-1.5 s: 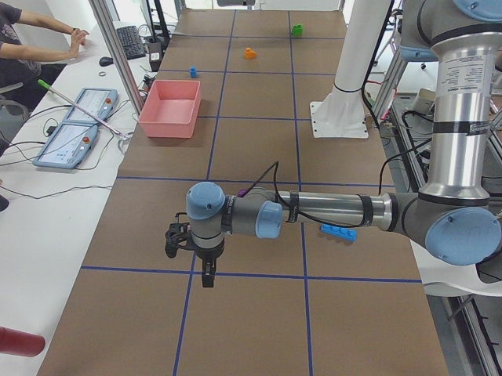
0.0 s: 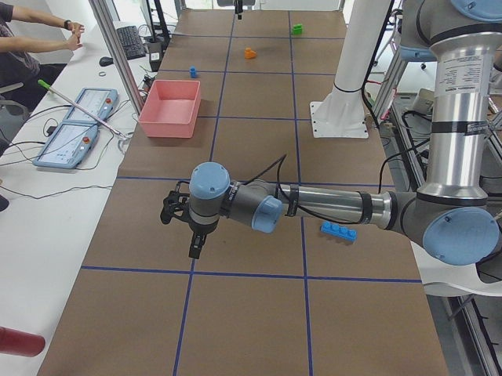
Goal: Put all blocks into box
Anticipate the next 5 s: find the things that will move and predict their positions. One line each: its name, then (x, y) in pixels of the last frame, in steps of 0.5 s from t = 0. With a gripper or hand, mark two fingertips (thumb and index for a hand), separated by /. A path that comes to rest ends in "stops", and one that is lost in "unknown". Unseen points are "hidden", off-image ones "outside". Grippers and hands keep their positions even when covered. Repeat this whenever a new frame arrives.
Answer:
orange block: (249, 53) (249, 53) (249, 53) (249, 53) (249, 53) (249, 53) (244, 48) (236, 41) (228, 33) (220, 31) (214, 32)
human hand on the left: (74, 34)/(80, 28) (62, 56)/(68, 54) (51, 77)/(56, 80) (49, 82)/(53, 86) stops
robot's left gripper: (196, 253)/(204, 227) (198, 248)/(207, 222) (197, 245)/(206, 219) (197, 243)/(205, 217) (197, 243)/(206, 217) (198, 243)/(206, 217) (198, 243)/(207, 217) (207, 217)/(217, 193) (237, 192)/(243, 172) (244, 191)/(249, 173) (243, 200)/(249, 183)
robot's right gripper: (240, 19)/(237, 14) (247, 44)/(242, 37) (252, 50)/(245, 44) (253, 53)/(245, 46) (250, 56)/(244, 50) (251, 55)/(247, 52) (248, 45)/(245, 43) (242, 30)/(240, 28) (229, 29)/(229, 27) (219, 30)/(219, 28) (212, 31)/(213, 29)

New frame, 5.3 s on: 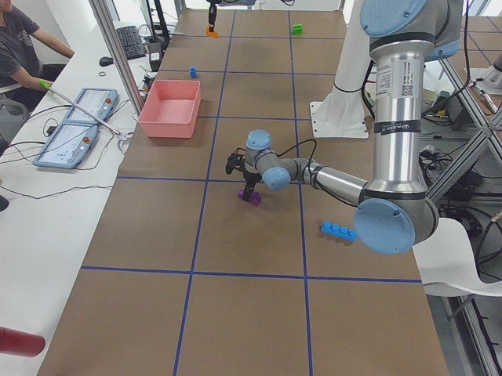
orange block: (212, 33) (206, 35) (200, 37) (192, 50) (183, 74) (176, 96) (175, 109) stops
purple block: (249, 197) (252, 187) (254, 177) (251, 165) (242, 152) (231, 134) (213, 108) (193, 106) (173, 104) (163, 105) (167, 111)
robot's left gripper: (247, 200)/(253, 184) (252, 199)/(256, 187) (256, 187)/(259, 181) (252, 166)/(254, 159) (246, 156)/(248, 149) (234, 139)/(236, 132) (216, 105)/(216, 98) (184, 86)/(183, 79) (163, 98)/(162, 92) (169, 107)/(167, 101) (172, 106)/(170, 96)
robot's right gripper: (211, 32)/(212, 30) (211, 32)/(212, 30) (206, 33)/(207, 31) (182, 48)/(183, 46) (174, 76)/(175, 73) (175, 93)/(175, 89) (167, 70)/(170, 62) (179, 53)/(179, 44) (191, 57)/(191, 48) (192, 66)/(191, 57) (188, 73)/(188, 63)

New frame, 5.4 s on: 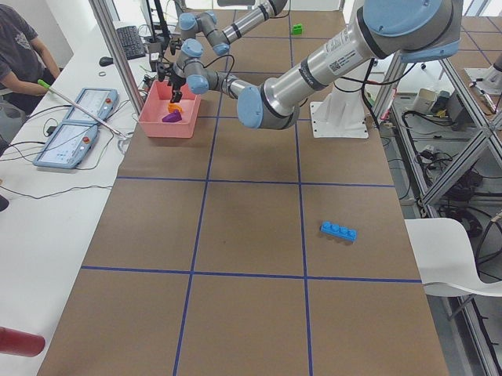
small blue block: hidden hidden hidden (175, 60) (180, 75) (187, 98) (189, 105) stops
robot's left gripper: (172, 102)/(169, 86) (168, 90)/(165, 73) (171, 86)/(170, 70) (200, 132)/(203, 116) (219, 148)/(224, 132) (244, 168)/(248, 152) (273, 191)/(277, 175) (300, 213)/(303, 195) (313, 221)/(316, 203) (318, 225)/(321, 208) (322, 227)/(326, 210)
robot's right gripper: (191, 76)/(191, 67) (192, 75)/(192, 70) (189, 66)/(189, 62) (180, 57)/(180, 54) (168, 78)/(168, 75) (167, 87)/(168, 82) (171, 68)/(177, 60) (203, 44)/(206, 36) (222, 39)/(223, 30) stops

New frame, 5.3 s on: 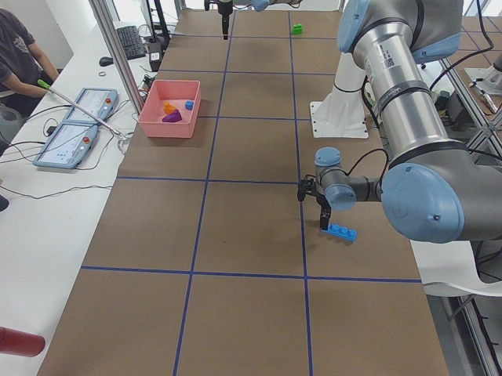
long blue block: (338, 231) (338, 231) (338, 231) (338, 231) hidden hidden (307, 154) (291, 150) (264, 143) (247, 135) (238, 126)
robot's left gripper: (324, 229)/(328, 211) (326, 232)/(330, 215) (328, 234)/(332, 217) (330, 231)/(332, 223) (333, 222)/(334, 216) (333, 186)/(334, 179) (313, 160)/(314, 153) (281, 149)/(281, 142) (254, 145)/(253, 138) (239, 132)/(239, 125) (229, 121)/(228, 114)
robot's right gripper: (226, 39)/(226, 30) (226, 39)/(226, 30) (226, 40)/(227, 30) (226, 40)/(226, 30) (226, 39)/(226, 30) (228, 38)/(228, 28) (240, 31)/(239, 21) (256, 21)/(253, 12) (272, 20)/(269, 11) (281, 23)/(277, 15) (287, 26)/(283, 19)

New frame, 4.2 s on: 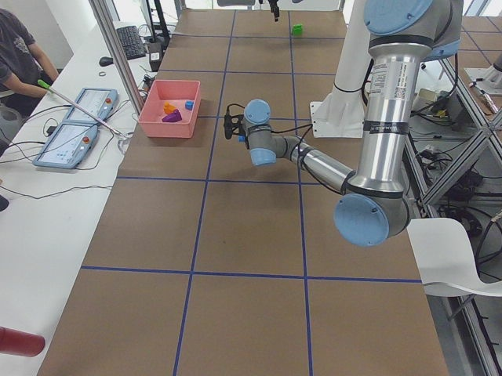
long blue block: (253, 140) (244, 132) (234, 123) (227, 120) (223, 120) (210, 105) (193, 87) (170, 85) hidden hidden hidden
green block: (296, 30) (296, 30) (296, 30) (296, 30) (296, 30) (296, 30) (295, 29) (290, 20) (266, 16) (242, 12) (218, 7)
robot's left gripper: (247, 141)/(246, 134) (236, 127)/(235, 119) (226, 120)/(225, 113) (221, 119)/(220, 112) (217, 122)/(217, 115) (205, 108)/(205, 101) (184, 87)/(181, 80) (167, 89)/(163, 82) (175, 101)/(168, 89) (176, 106)/(165, 89) (154, 132)/(145, 114)
robot's right gripper: (276, 21)/(273, 12) (284, 24)/(280, 17) (290, 27)/(284, 20) (294, 29)/(289, 22) (296, 31)/(293, 26) (295, 32)/(294, 30) (294, 31)/(292, 29) (287, 21)/(286, 19) (263, 7)/(261, 4) outside (214, 6)/(214, 3)

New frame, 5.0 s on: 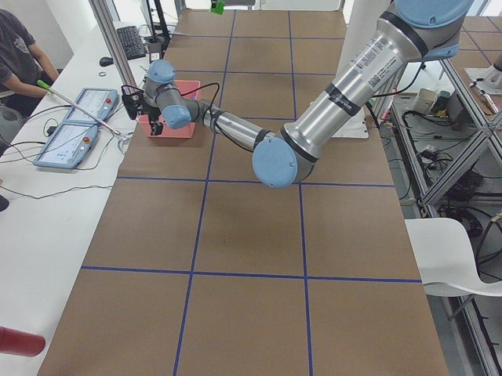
green block: (217, 7) (193, 59) (184, 82) (183, 94) (185, 104) (186, 112) stops
robot's left gripper: (153, 134)/(144, 115) (138, 163)/(134, 143) (137, 168)/(134, 148) (144, 173)/(141, 152) (144, 205)/(147, 182) (143, 253)/(157, 229) (171, 259)/(182, 233) (178, 265)/(189, 238) (199, 266)/(207, 238) (209, 267)/(216, 239) (210, 268)/(216, 240)
robot's right gripper: (213, 7)/(213, 5) (187, 60)/(187, 57) (178, 84)/(178, 81) (176, 81)/(177, 74) (188, 43)/(187, 34) (214, 14)/(211, 5) (221, 19)/(218, 9) (230, 17)/(228, 8) (238, 7)/(238, 3) (245, 2)/outside (252, 3)/outside

